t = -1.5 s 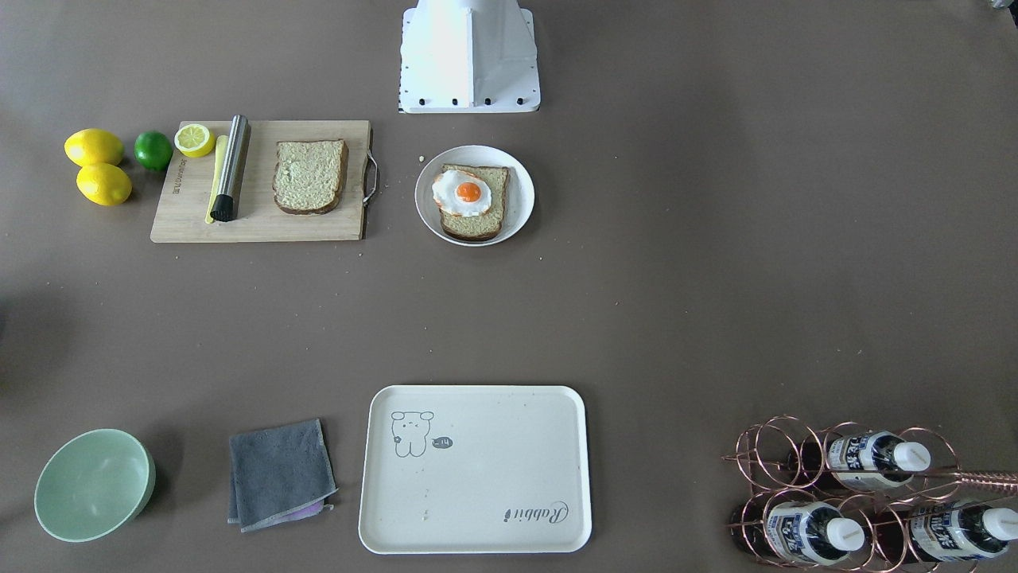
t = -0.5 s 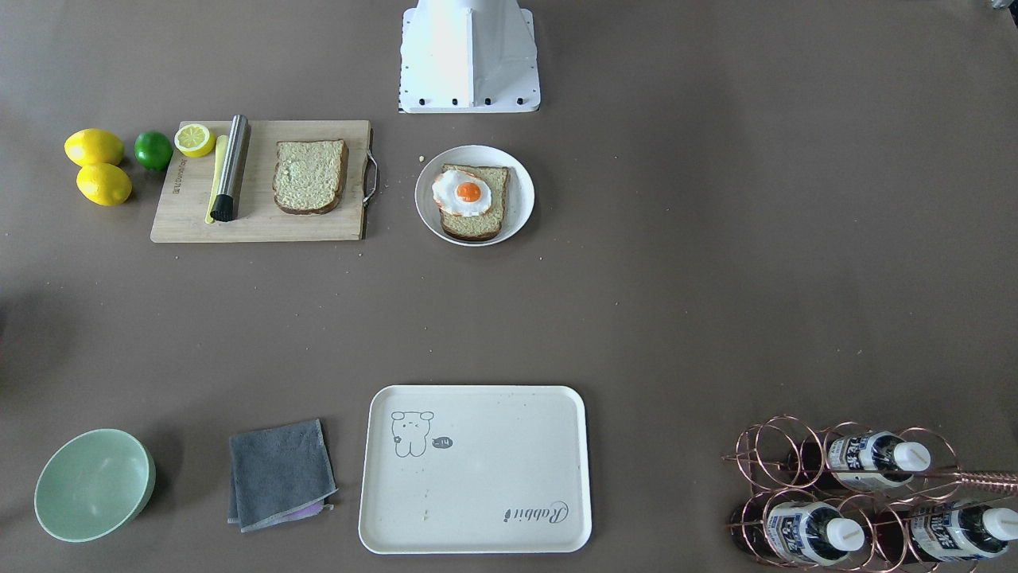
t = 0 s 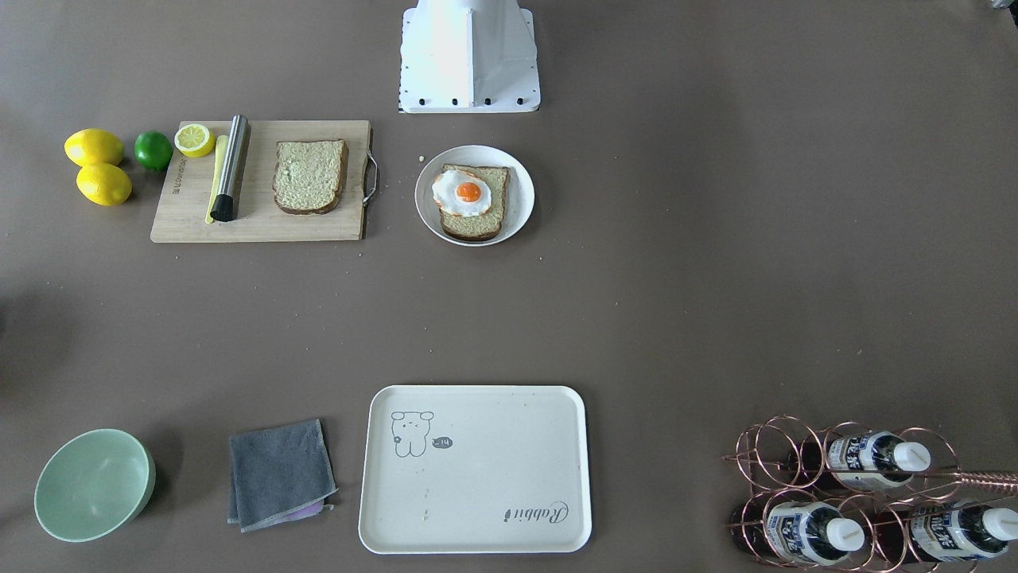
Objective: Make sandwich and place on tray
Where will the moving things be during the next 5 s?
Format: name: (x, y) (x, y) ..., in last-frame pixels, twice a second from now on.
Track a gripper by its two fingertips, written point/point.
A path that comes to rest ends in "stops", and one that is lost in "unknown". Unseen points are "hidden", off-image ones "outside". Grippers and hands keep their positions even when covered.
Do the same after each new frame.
robot's right gripper: outside outside outside outside outside (58, 182)/(6, 191) (155, 162)/(106, 172) (253, 147)/(205, 157) (279, 148)/(233, 157) (295, 159)/(257, 166) (298, 159)/(263, 166)

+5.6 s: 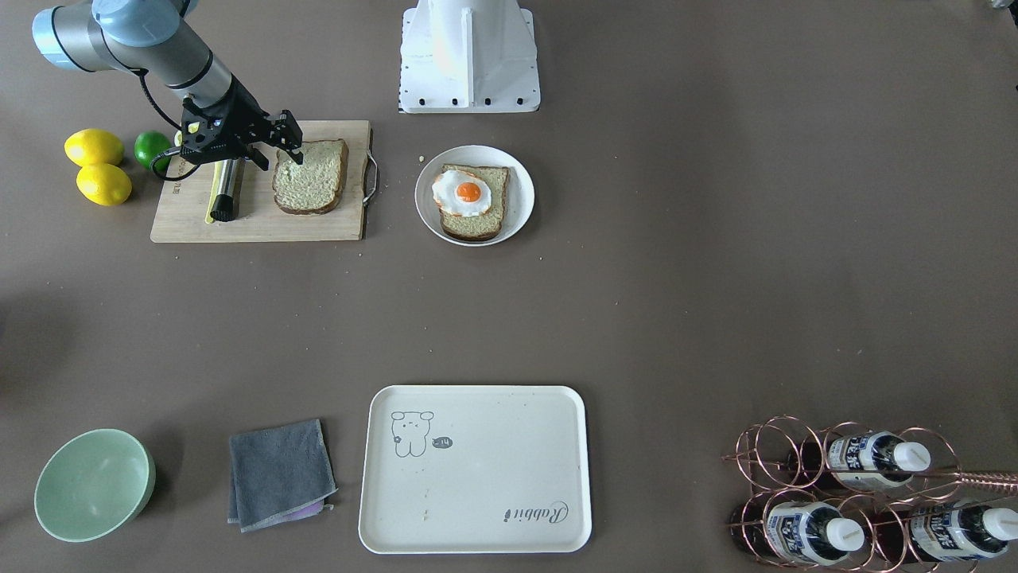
plain bread slice: (310, 175) (310, 175) (310, 175) (349, 171) (393, 166) (434, 163) (458, 168) (474, 174) (473, 179) stops
robot's right gripper: (300, 161)/(268, 167) (295, 163)/(275, 167) (287, 165)/(284, 165) (294, 155)/(291, 156) (343, 150)/(341, 150) (414, 149)/(412, 150) (438, 152)/(436, 153) (452, 162)/(450, 163) (449, 167)/(446, 168) (448, 171)/(446, 171) (459, 170)/(431, 178)

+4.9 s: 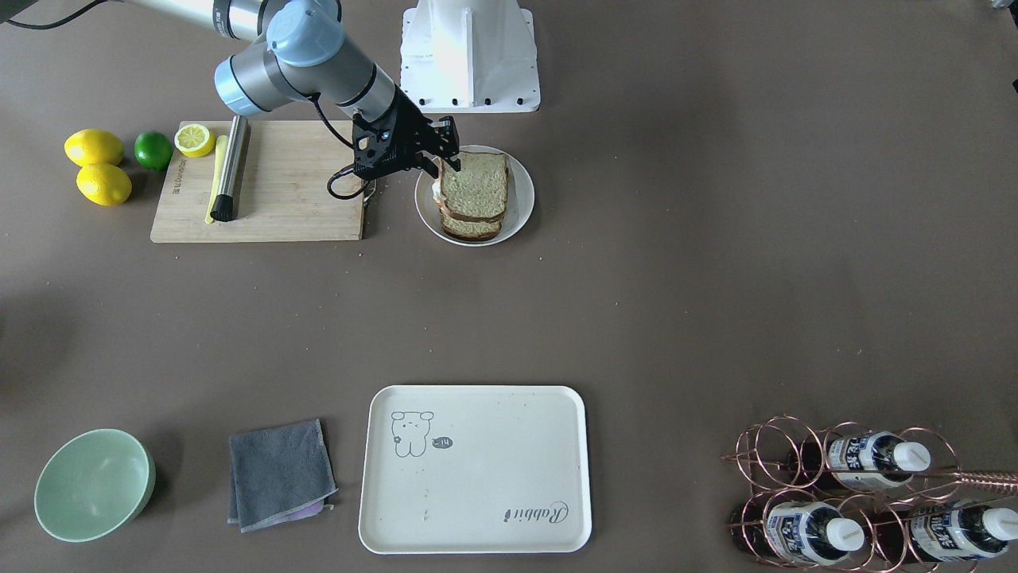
robot's left gripper: outside/(1016, 91) (1000, 116)/(953, 106) (874, 138)/(830, 126) (746, 166)/(698, 156) (640, 177)/(592, 170) (588, 178)/(540, 169) (564, 195)/(516, 187) (554, 200)/(510, 194) (546, 202)/(508, 197) (538, 202)/(509, 198) (535, 203)/(513, 200)
robot's right gripper: (458, 169)/(437, 176) (440, 180)/(396, 193) (369, 203)/(323, 214) (280, 214)/(233, 227) (220, 216)/(173, 229) (176, 217)/(128, 230) (144, 212)/(95, 227) (131, 211)/(82, 225) stops

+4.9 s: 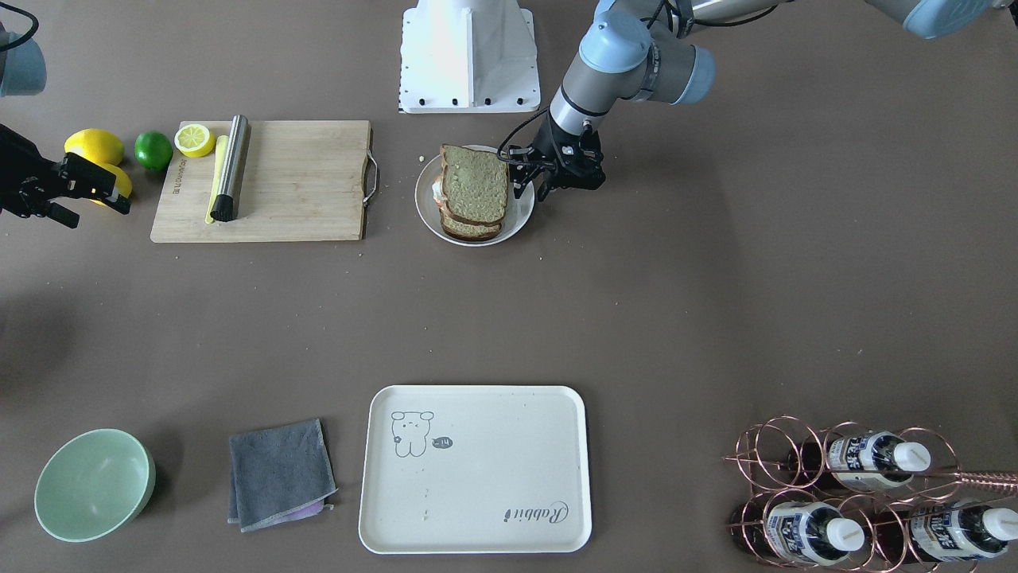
plain bread slice: (474, 185) (473, 186) (472, 192) (469, 214) (466, 237) (464, 266) (474, 335) (484, 404) (492, 466) (480, 463) (468, 459)
round white plate: (474, 196) (473, 197) (472, 201) (470, 224) (468, 248) (468, 277) (479, 345) (491, 413) (500, 474) (487, 471) (475, 467)
bread slice with egg: (472, 202) (472, 204) (470, 209) (468, 232) (466, 256) (466, 285) (477, 352) (488, 419) (497, 479) (485, 475) (473, 472)
fried egg: (461, 193) (460, 194) (459, 200) (456, 223) (453, 246) (452, 275) (463, 343) (474, 411) (482, 472) (471, 470) (459, 467)
robot's left gripper: (536, 202)/(512, 199) (535, 204)/(515, 202) (525, 203)/(524, 203) (521, 204)/(520, 203) (523, 216)/(522, 216) (529, 278)/(528, 278) (550, 389)/(548, 389) (561, 447)/(560, 448) (565, 459)/(563, 459) (546, 455)/(544, 455) (535, 450)/(533, 451)
robot's right gripper: (127, 209)/(78, 222) (125, 206)/(76, 219) (124, 205)/(75, 218) (123, 206)/(74, 218) (98, 196)/(49, 207) (59, 191)/(8, 202) (47, 193)/outside (44, 197)/outside stops

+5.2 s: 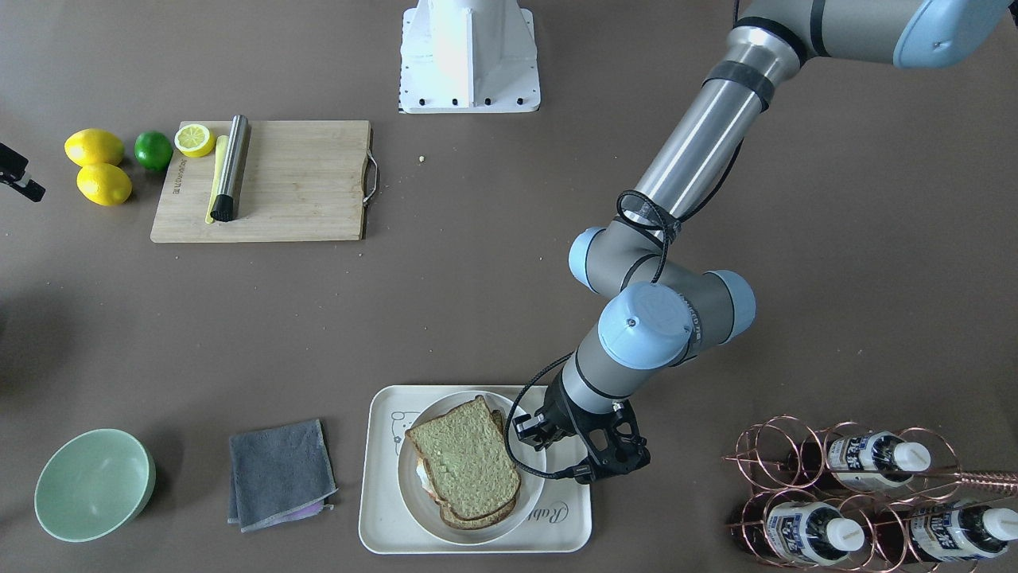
robot's left gripper: (535, 450)/(533, 450) (548, 448)/(534, 452) (578, 448)/(548, 454) (659, 390)/(627, 391) (829, 306)/(794, 299) outside/(990, 200) outside outside outside outside outside
robot's right gripper: (39, 197)/outside (40, 197)/outside (42, 198)/outside (38, 200)/outside outside outside outside outside outside outside outside

